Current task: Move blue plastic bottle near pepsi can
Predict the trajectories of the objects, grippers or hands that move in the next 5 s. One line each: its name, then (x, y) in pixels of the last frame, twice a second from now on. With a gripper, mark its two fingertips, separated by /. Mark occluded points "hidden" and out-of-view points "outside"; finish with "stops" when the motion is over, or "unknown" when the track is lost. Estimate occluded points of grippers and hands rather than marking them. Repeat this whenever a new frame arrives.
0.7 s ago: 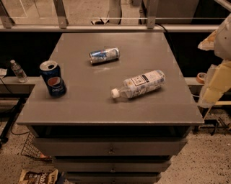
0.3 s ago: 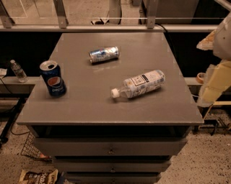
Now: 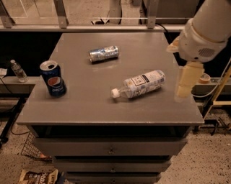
clear plastic bottle with blue-white label: (140, 85) (140, 85) (139, 83) (137, 81) (136, 75) (135, 67) (134, 65) (127, 64) (117, 65) (106, 67) (97, 71)
robot gripper: (179, 100)/(167, 50) (158, 97)/(142, 55) (147, 94)/(134, 61) (142, 90)/(135, 67) (139, 84)/(134, 65) (137, 77)/(133, 57) (136, 75)/(133, 56) (127, 74)/(127, 55) (115, 74)/(118, 56) (104, 76)/(108, 59) (95, 80)/(100, 62)

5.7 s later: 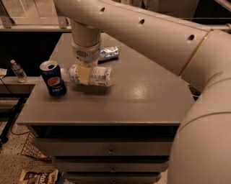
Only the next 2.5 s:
robot gripper: (83, 85)/(90, 67) (82, 86)/(89, 68) (80, 88)/(87, 70) (81, 87)/(87, 70) (79, 91)/(90, 66) (77, 95)/(93, 63)

